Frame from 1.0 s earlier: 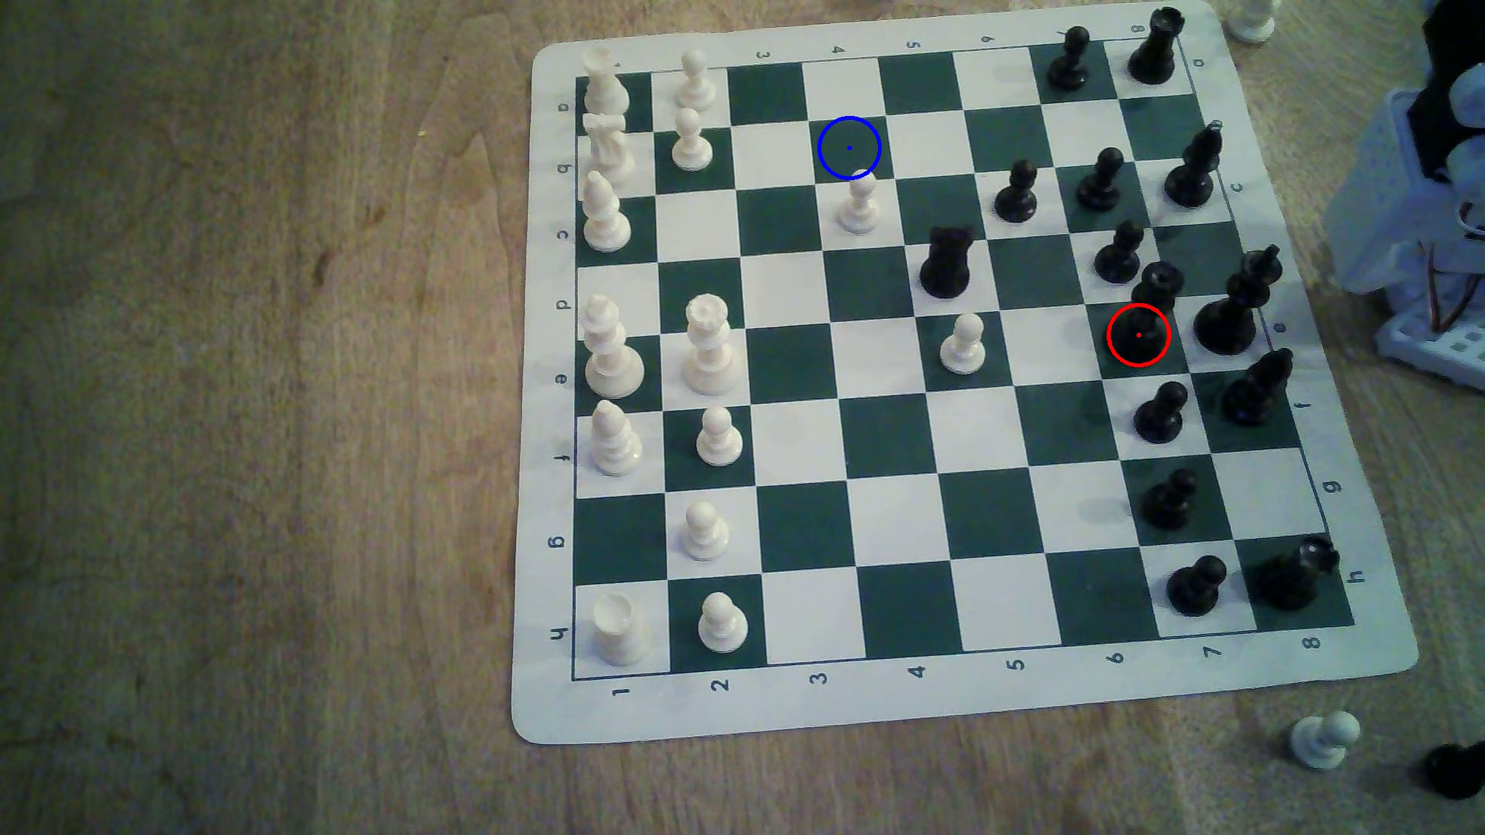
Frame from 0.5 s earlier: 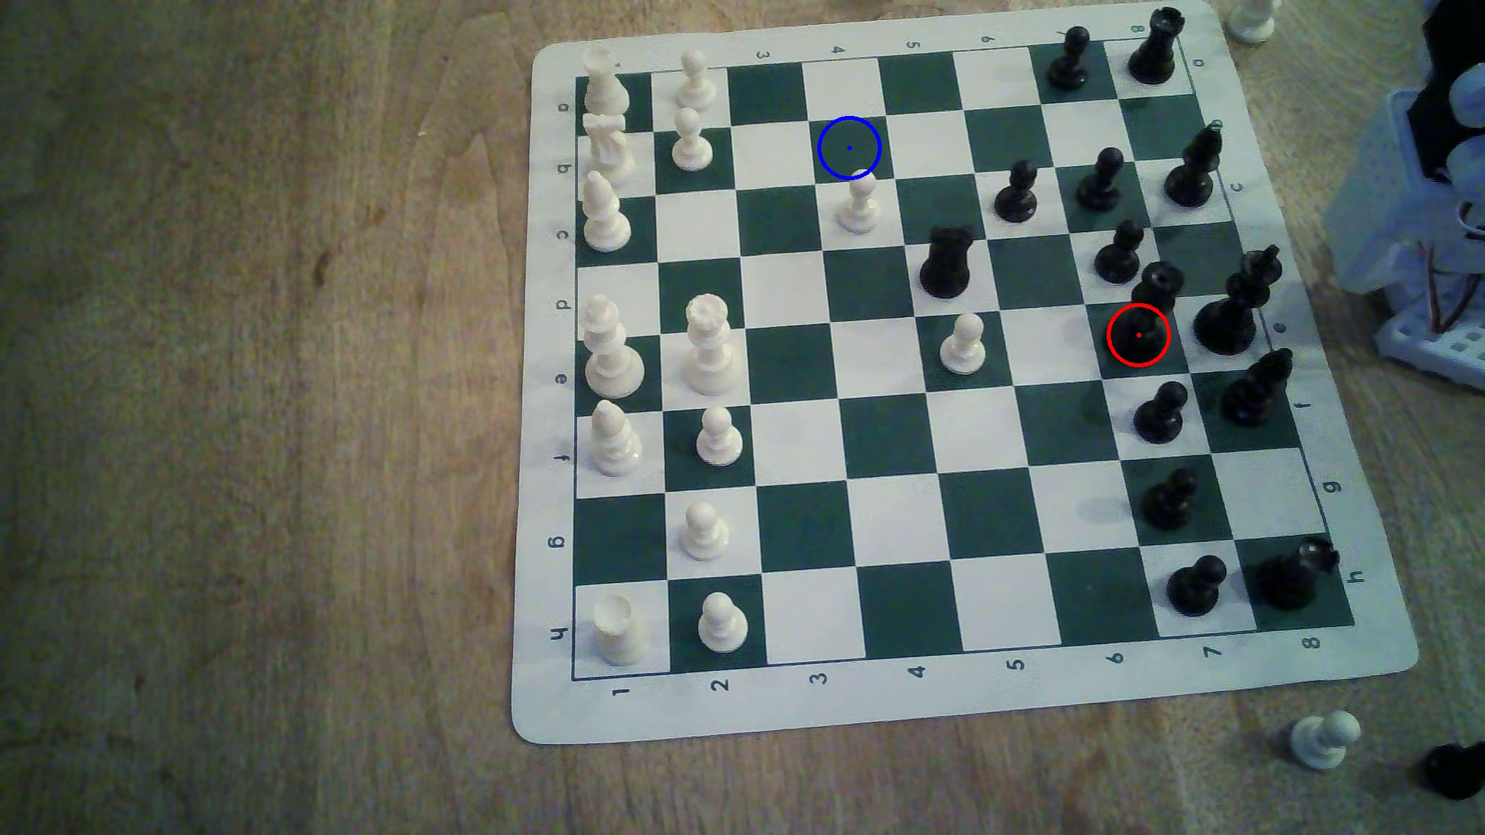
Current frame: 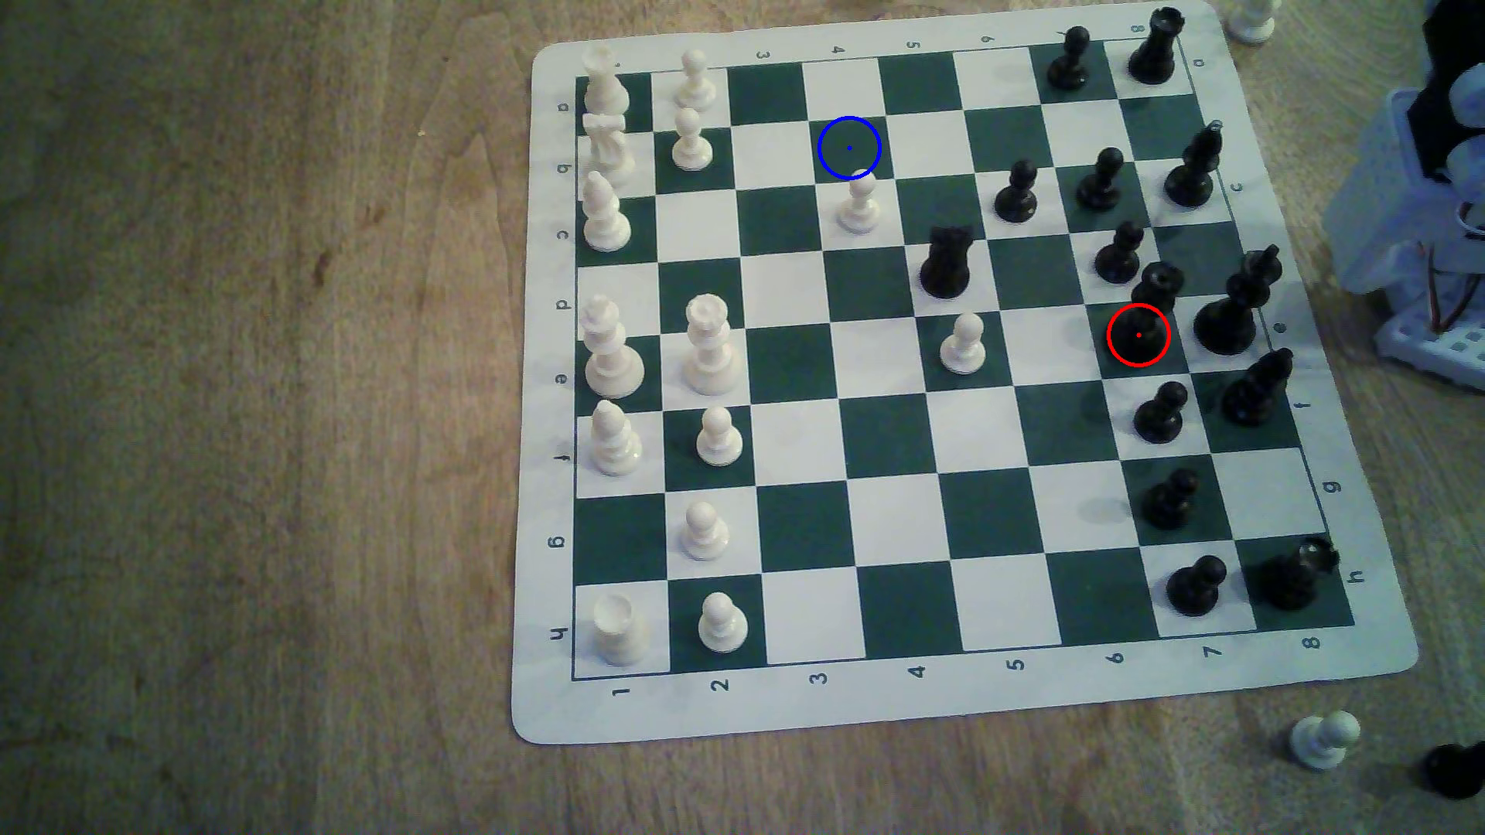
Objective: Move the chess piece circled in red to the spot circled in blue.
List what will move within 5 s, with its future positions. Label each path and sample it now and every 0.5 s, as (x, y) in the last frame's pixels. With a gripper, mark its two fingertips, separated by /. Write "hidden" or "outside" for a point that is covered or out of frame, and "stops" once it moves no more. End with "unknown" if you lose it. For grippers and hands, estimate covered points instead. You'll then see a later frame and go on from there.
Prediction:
black chess queen: (1146, 313) (1146, 313) (1146, 313) (1146, 313) (1146, 313) (1146, 313) (1144, 311) (1142, 313) (1132, 265) (1050, 142) (924, 93)
gripper: outside outside (1021, 3)/outside (1205, 217)/(1184, 165) (1189, 286)/(1173, 247) (1160, 308)/(1148, 276) (1153, 313)/(1142, 284) (1137, 324)/(1131, 306) (1144, 314)/(1139, 300) (1075, 166)/(1073, 152) (907, 120)/(907, 107)

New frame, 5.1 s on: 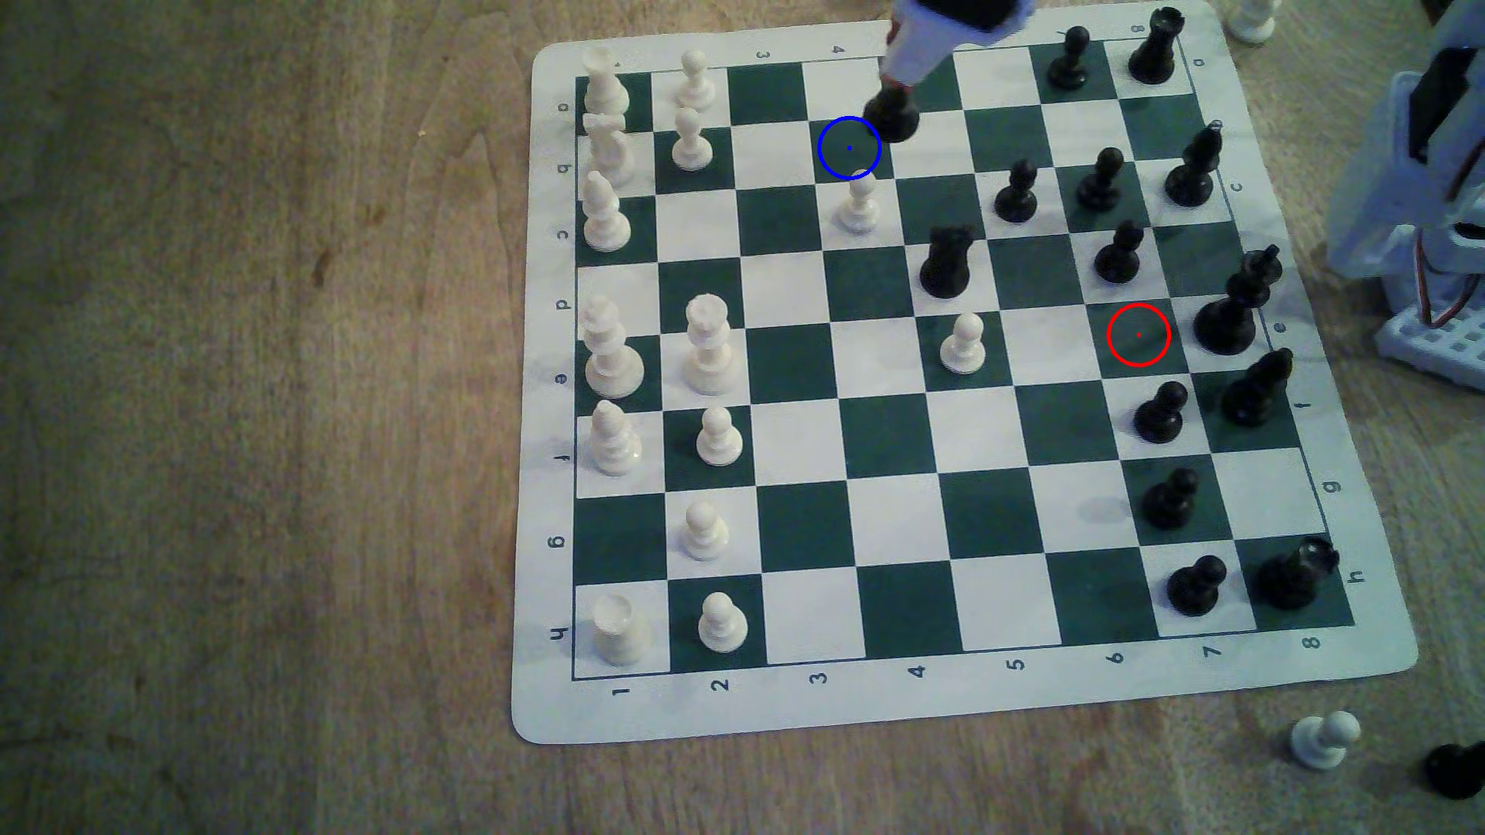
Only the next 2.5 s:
black chess queen: (898, 88) (865, 111) (856, 118) stops
gripper: (892, 117)/(893, 104) (861, 132)/(862, 120) (850, 139)/(852, 127) (846, 145)/(847, 133) (842, 130)/(850, 72) (1029, 128)/(1025, 65)

